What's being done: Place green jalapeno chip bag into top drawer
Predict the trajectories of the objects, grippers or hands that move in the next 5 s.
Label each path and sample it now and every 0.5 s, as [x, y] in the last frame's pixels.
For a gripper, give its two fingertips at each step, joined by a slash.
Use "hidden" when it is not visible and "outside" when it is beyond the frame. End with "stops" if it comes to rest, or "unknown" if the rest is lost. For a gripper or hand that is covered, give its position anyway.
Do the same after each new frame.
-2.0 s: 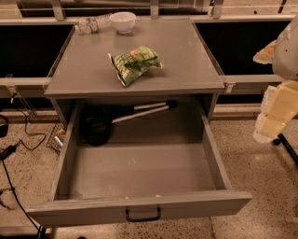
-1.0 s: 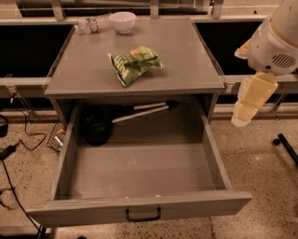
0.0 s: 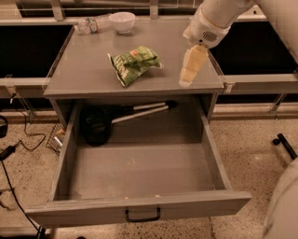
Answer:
robot gripper with yellow fingers: [184, 84]/[183, 35] [182, 84]/[181, 34] [173, 81]/[171, 32] [164, 78]/[166, 33] [158, 76]/[161, 32] [152, 73]/[156, 32] [147, 70]/[151, 31] [141, 76]/[142, 38] [136, 82]/[134, 44] [133, 83]/[132, 49] [129, 77]/[130, 56]

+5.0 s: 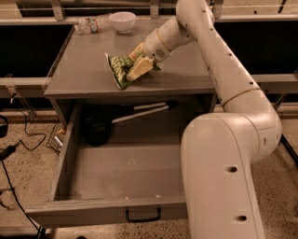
green jalapeno chip bag: [131, 69] [133, 68] [135, 66] [137, 64] [143, 67] [145, 76] [144, 90] [150, 99] [155, 112] [155, 127] [153, 138]
robot gripper with yellow fingers: [129, 77]/[130, 56] [129, 76]/[130, 57] [130, 74]/[131, 56] [131, 72]/[133, 54] [137, 74]/[139, 55] [139, 83]/[141, 64] [138, 97]/[141, 78] [144, 106]/[146, 87] [149, 119]/[151, 101] [149, 134]/[152, 117] [148, 144]/[151, 127]

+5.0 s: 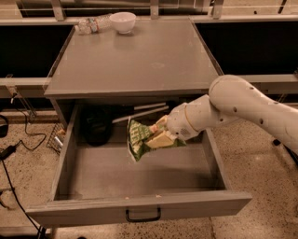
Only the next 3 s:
green jalapeno chip bag: [153, 138] [150, 145] [147, 151] [145, 156] [142, 158] stops
robot gripper with yellow fingers: [148, 144]/[151, 127] [145, 151]/[148, 135] [143, 158]/[146, 143] [140, 163]/[143, 149] [137, 164]/[141, 150] stops

